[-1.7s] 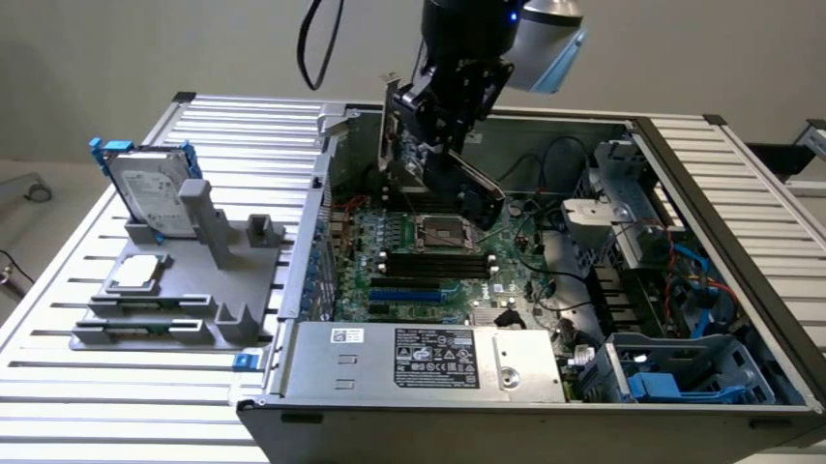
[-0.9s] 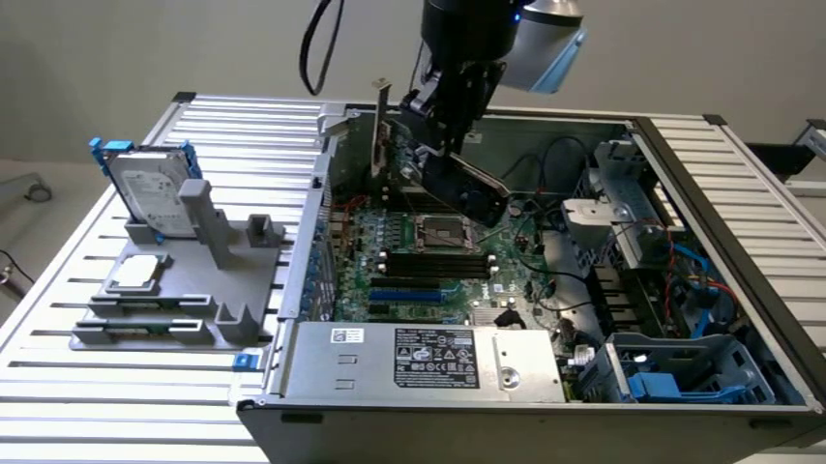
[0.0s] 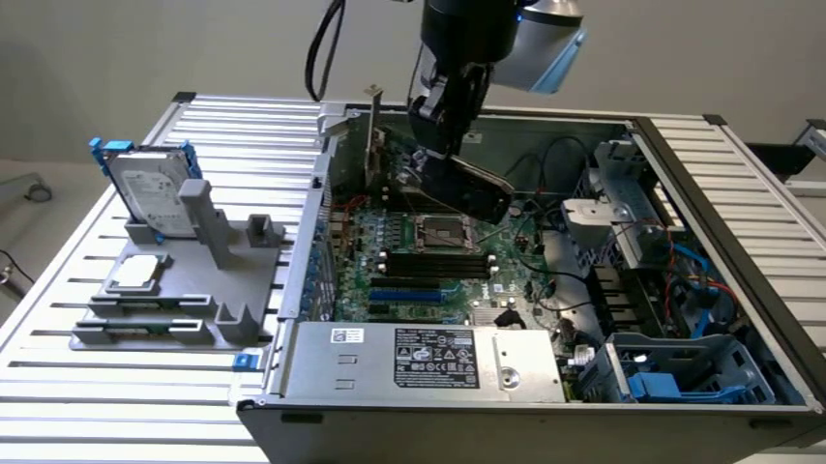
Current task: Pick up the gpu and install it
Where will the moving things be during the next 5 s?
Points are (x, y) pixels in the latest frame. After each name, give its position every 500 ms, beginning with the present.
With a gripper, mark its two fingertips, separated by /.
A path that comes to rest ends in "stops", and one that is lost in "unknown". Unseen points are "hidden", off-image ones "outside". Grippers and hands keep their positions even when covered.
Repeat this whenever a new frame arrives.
black graphics card: (436, 174) (436, 176) (436, 177) (437, 179) (437, 181) (437, 185) (435, 188) (434, 192) (432, 200) (430, 210) (427, 221)
gripper: (443, 162)/(437, 170) (442, 164)/(437, 172) (442, 165)/(438, 174) (441, 167)/(439, 176) (443, 170)/(442, 179) (446, 171)/(446, 181) (447, 173)/(449, 183) (442, 178)/(443, 188) (432, 185)/(434, 195) (429, 197)/(430, 208) (428, 211)/(430, 222)

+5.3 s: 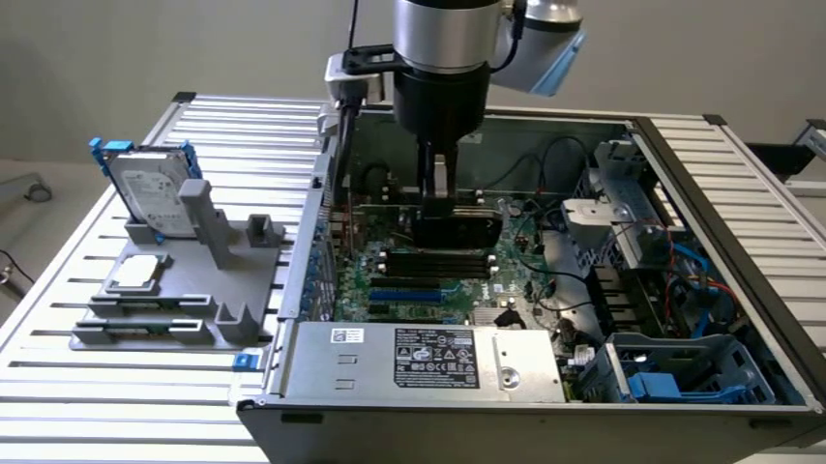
black graphics card: (426, 227) (423, 234) (421, 241) (419, 248) (416, 255) (415, 258) (414, 261) (414, 263) stops
gripper: (428, 214)/(429, 225) (427, 221)/(428, 232) (426, 229)/(427, 240) (424, 238)/(425, 249) (419, 242)/(420, 253) (418, 247)/(419, 258) (418, 248)/(419, 259) (417, 249)/(418, 261) (416, 253)/(417, 264) stops

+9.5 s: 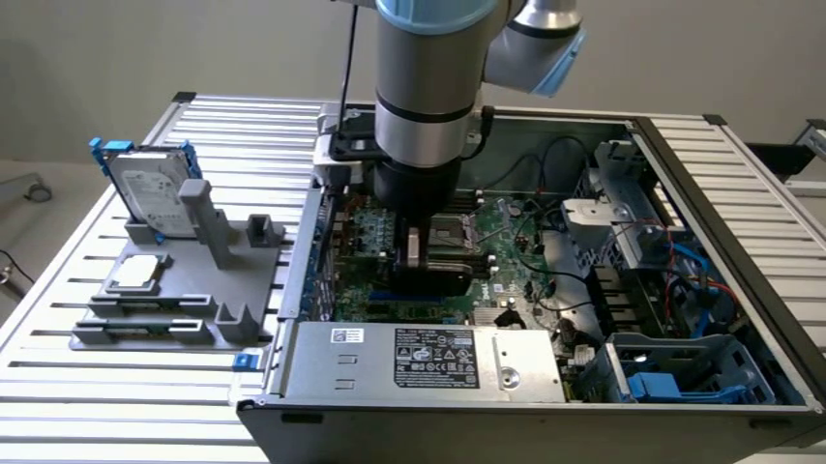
gripper: (405, 265)/(405, 276) (404, 265)/(404, 276) (403, 266)/(404, 277) (403, 267)/(403, 278) (403, 268)/(403, 279) (402, 269)/(403, 280) (402, 269)/(403, 281) (402, 264)/(402, 280) (401, 255)/(402, 272) (401, 249)/(401, 264) (401, 254)/(401, 256)

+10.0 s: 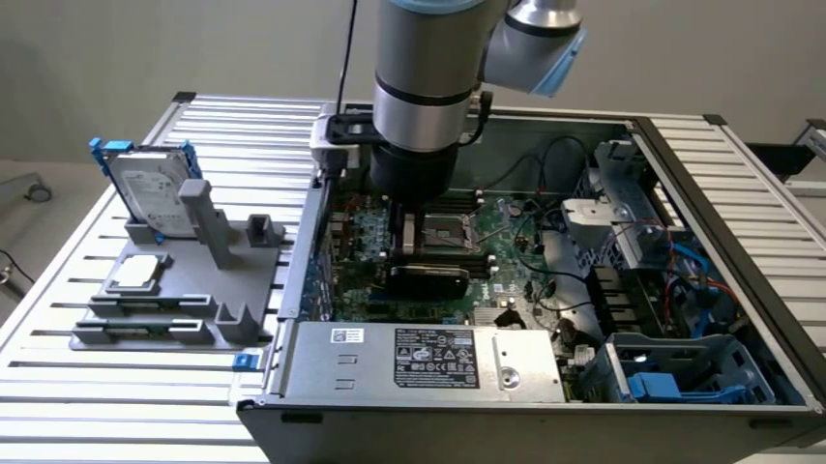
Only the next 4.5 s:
gripper: (398, 259)/(398, 260) (398, 260)/(398, 260) (398, 261)/(398, 262) (398, 262)/(398, 263) (398, 259)/(398, 260) (397, 253)/(397, 253) (392, 253)/(392, 253) (384, 254)/(384, 254) (376, 255)/(376, 255) (369, 256)/(369, 257)

